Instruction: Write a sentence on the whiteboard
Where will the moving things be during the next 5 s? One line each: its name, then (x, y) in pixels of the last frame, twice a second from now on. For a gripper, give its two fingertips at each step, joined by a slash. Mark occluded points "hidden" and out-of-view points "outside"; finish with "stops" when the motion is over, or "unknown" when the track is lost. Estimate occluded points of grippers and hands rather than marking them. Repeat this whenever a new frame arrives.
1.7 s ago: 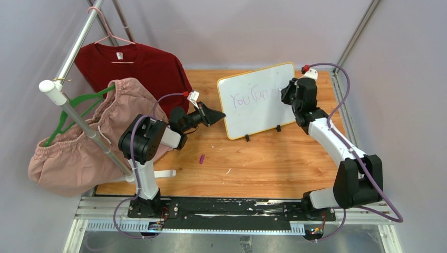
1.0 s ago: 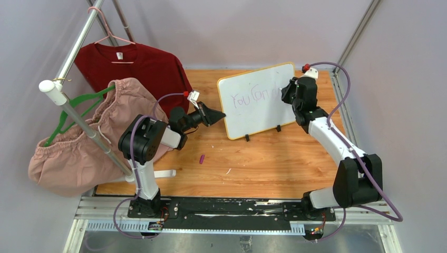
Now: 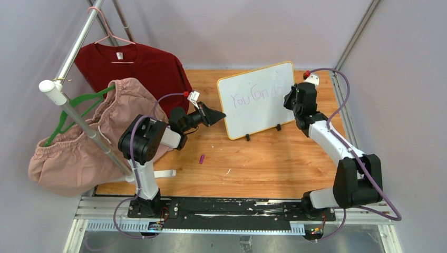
white marker pen: (288, 99) (290, 99) (293, 100) (288, 106) (275, 118) (275, 122) (273, 125) (273, 126) (275, 126) (279, 126) (287, 129)
robot's left gripper: (225, 114)/(225, 114) (225, 114)/(226, 115) (225, 115)/(226, 115) (222, 116)/(226, 117) (226, 120)/(228, 120) (227, 122)/(227, 122) (221, 127)/(222, 127) (222, 127)/(222, 127) (220, 124)/(225, 126) (191, 122)/(209, 125) (183, 131)/(206, 131)
robot's right gripper: (287, 97)/(288, 97) (285, 97)/(286, 97) (296, 94)/(298, 95) (282, 107)/(283, 108) (274, 117)/(275, 117) (275, 121)/(276, 121) (272, 124)/(273, 124) (272, 125)/(273, 125) (274, 125)/(275, 125) (277, 125)/(278, 125) (284, 127)/(285, 126)

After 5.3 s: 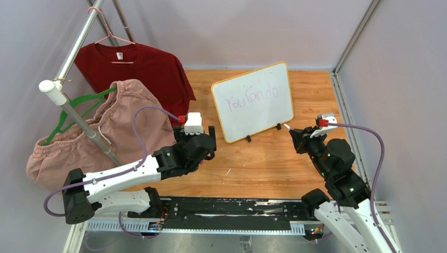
yellow-framed whiteboard: (253, 103) (253, 103) (253, 103) (253, 103) (253, 103) (253, 103) (253, 104) (250, 109) (246, 113) stops
white marker pen: (292, 130) (301, 131) (305, 130) (307, 130) (307, 130) (307, 130) (307, 130) (302, 131) (297, 132) (292, 128) (276, 124)
robot's left gripper: (189, 134)/(211, 134) (231, 139)/(251, 139) (246, 147)/(260, 143) (245, 144)/(256, 141) (242, 141)/(251, 140) (244, 139)/(251, 137) (244, 138)/(247, 138) (236, 144)/(239, 143) (229, 151)/(238, 150) (204, 140)/(224, 141) (192, 131)/(208, 131)
robot's right gripper: (292, 129)/(293, 129) (301, 130)/(303, 130) (308, 128)/(309, 128) (307, 129)/(309, 129) (307, 129)/(308, 129) (307, 129)/(308, 129) (307, 129)/(308, 129) (303, 130)/(305, 130) (297, 130)/(299, 130) (294, 127)/(296, 127) (275, 123)/(276, 122)

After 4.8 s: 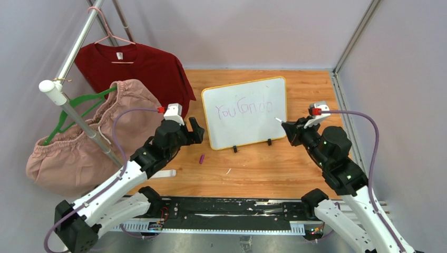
white marker pen: (284, 124) (262, 125) (249, 125) (242, 128) (236, 131) (231, 134) (230, 132) (230, 132) (230, 133) (232, 138) (236, 141)
robot's left gripper: (186, 130)/(204, 129) (195, 121)/(207, 119) (200, 123)/(210, 123) (205, 130)/(214, 130) (209, 130)/(215, 130) stops
robot's right gripper: (283, 123)/(285, 122) (262, 123)/(263, 123) (247, 125)/(248, 124) (241, 126)/(242, 126) (233, 130)/(235, 129) (229, 133)/(230, 132) (229, 130)/(230, 129) (228, 130)/(229, 130) (228, 132)/(229, 132) (230, 137)/(231, 137) (236, 139)/(237, 139)

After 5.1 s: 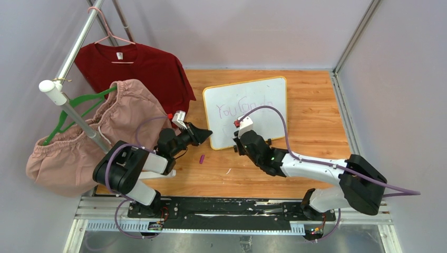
white marker pen: (237, 141) (231, 140) (229, 139) (229, 138) (232, 137) (237, 133) (239, 129) (238, 127) (238, 131) (241, 137) (240, 137)
robot's right gripper: (236, 139)/(237, 138) (229, 139)/(230, 139) (226, 139)/(227, 138) (227, 137)/(228, 136) (230, 134)/(231, 134) (236, 133)/(237, 132) (238, 126)/(239, 126) (236, 124)/(237, 124) (237, 129)/(238, 129) (239, 136)/(240, 135) (240, 138)/(241, 138)

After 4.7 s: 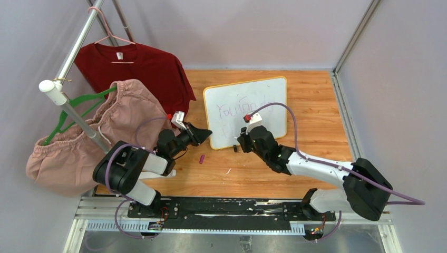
white marker pen: (241, 139) (240, 136) (239, 133) (242, 132) (245, 135) (248, 135) (250, 132) stops
robot's right gripper: (239, 138)/(240, 137) (239, 136)/(240, 136) (238, 130)/(239, 130) (241, 128)/(242, 128) (244, 133)/(245, 133) (245, 137)/(246, 137) (249, 131)/(250, 130) (248, 129)/(249, 129) (248, 127)/(249, 127) stops

